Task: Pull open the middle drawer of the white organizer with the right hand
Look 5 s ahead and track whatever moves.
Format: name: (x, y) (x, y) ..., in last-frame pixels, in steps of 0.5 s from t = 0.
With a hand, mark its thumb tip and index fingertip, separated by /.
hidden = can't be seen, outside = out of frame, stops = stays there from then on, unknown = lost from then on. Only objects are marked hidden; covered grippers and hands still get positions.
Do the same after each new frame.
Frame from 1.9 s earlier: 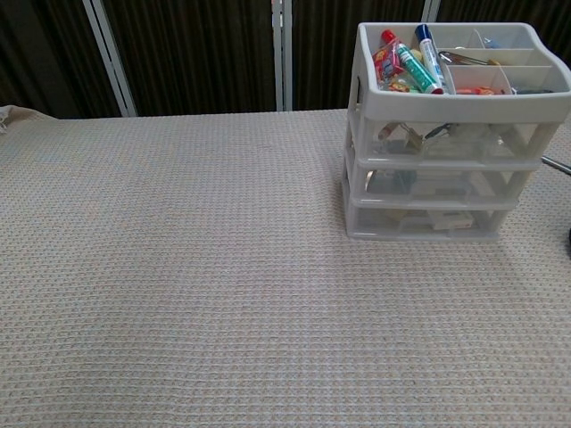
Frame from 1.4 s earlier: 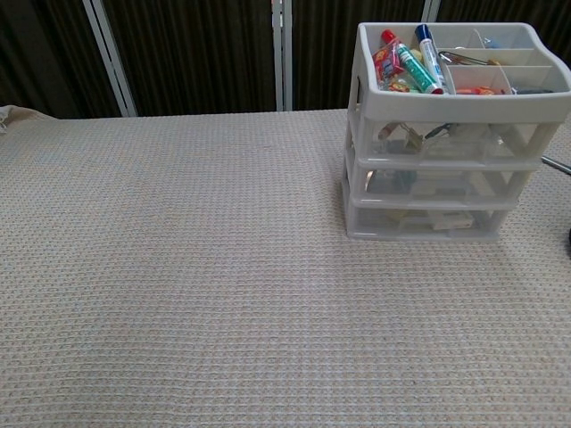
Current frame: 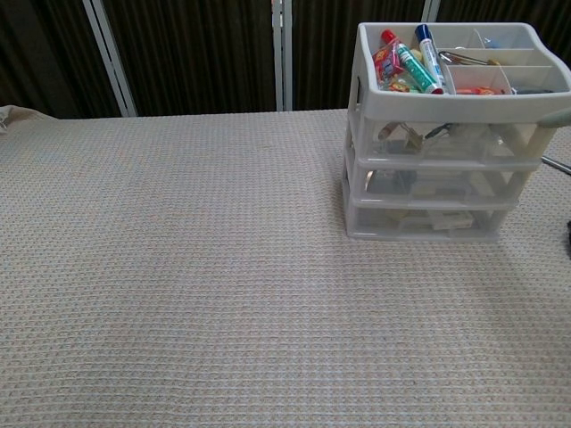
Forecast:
clear plastic drawer: (446, 130) (446, 130) (446, 130) (445, 130) (444, 130) (443, 131) (442, 138) (446, 147) (449, 151) stops
white fabric hair tie with black loop: (459, 135) (459, 135) (459, 135) (458, 135) (456, 135) (452, 136) (452, 140) (458, 147) (462, 151) stops
wooden stick with red band: (391, 127) (391, 127) (391, 127) (390, 127) (388, 127) (384, 127) (383, 131) (386, 138) stops
yellow binder clip: (413, 140) (413, 140) (413, 140) (412, 140) (410, 139) (405, 140) (401, 146) (403, 155) (405, 159) stops
white ball: (493, 143) (493, 143) (493, 143) (491, 142) (489, 141) (489, 142) (497, 141) (507, 146) (510, 150) stops
right robot hand: (569, 188)/(538, 123) (485, 205)/(476, 144) (454, 200)/(452, 155) (440, 188)/(441, 154) (427, 180)/(425, 155) (414, 178)/(412, 155) (409, 187)/(406, 161) (414, 204)/(407, 170) (440, 203)/(431, 156) (478, 197)/(470, 125) (500, 202)/(489, 130)

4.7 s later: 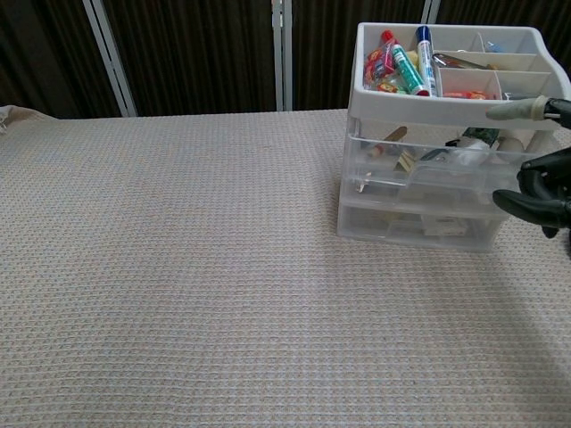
white plastic organizer: (443, 135) (443, 135) (443, 135) (447, 140) (449, 144) stops
clear plastic drawer: (450, 152) (450, 152) (448, 161) (453, 172) (457, 179) (456, 180) (461, 187) (467, 199) (471, 203) stops
white fabric hair tie with black loop: (462, 152) (462, 152) (467, 158) (474, 166) (478, 173) (477, 176) (481, 183) (486, 194) (485, 199) stops
wooden stick with red band: (387, 142) (387, 142) (389, 149) (391, 158) (393, 164) (392, 166) (395, 170) (395, 184) (403, 191) (412, 197) (412, 197)
yellow binder clip: (406, 160) (406, 160) (410, 173) (414, 183) (417, 189) (415, 192) (418, 198) (422, 211) (423, 216) stops
green toy car: (480, 136) (480, 136) (484, 141) (492, 149) (495, 155) (495, 157) (499, 162) (503, 171) stops
white ball: (510, 150) (510, 150) (517, 156) (524, 165) (526, 170) (524, 173) (535, 185) (542, 197) (548, 204) (560, 232) (547, 232)
right robot hand: (493, 196)/(486, 113) (504, 205)/(491, 141) (506, 197)/(500, 174) (520, 213)/(511, 187) (525, 223)/(517, 195) (529, 235)/(514, 193) (541, 249)/(523, 206) (553, 259)/(536, 221) (557, 256)/(534, 179) (566, 219)/(547, 143) (539, 211)/(526, 152)

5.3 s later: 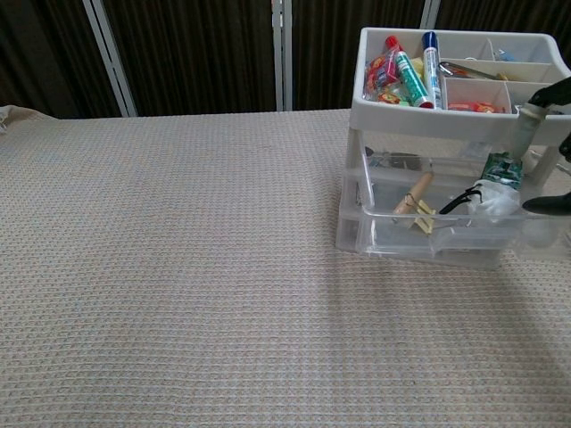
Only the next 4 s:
white fabric hair tie with black loop: (485, 199) (486, 201) (486, 208) (482, 210) (487, 190) (495, 171) hidden hidden hidden
right robot hand: (523, 206)/(514, 158) (505, 211)/(493, 175) (500, 221)/(487, 188) (491, 216)/(487, 195) (494, 191)/(498, 176) (502, 173)/(509, 157) outside outside outside

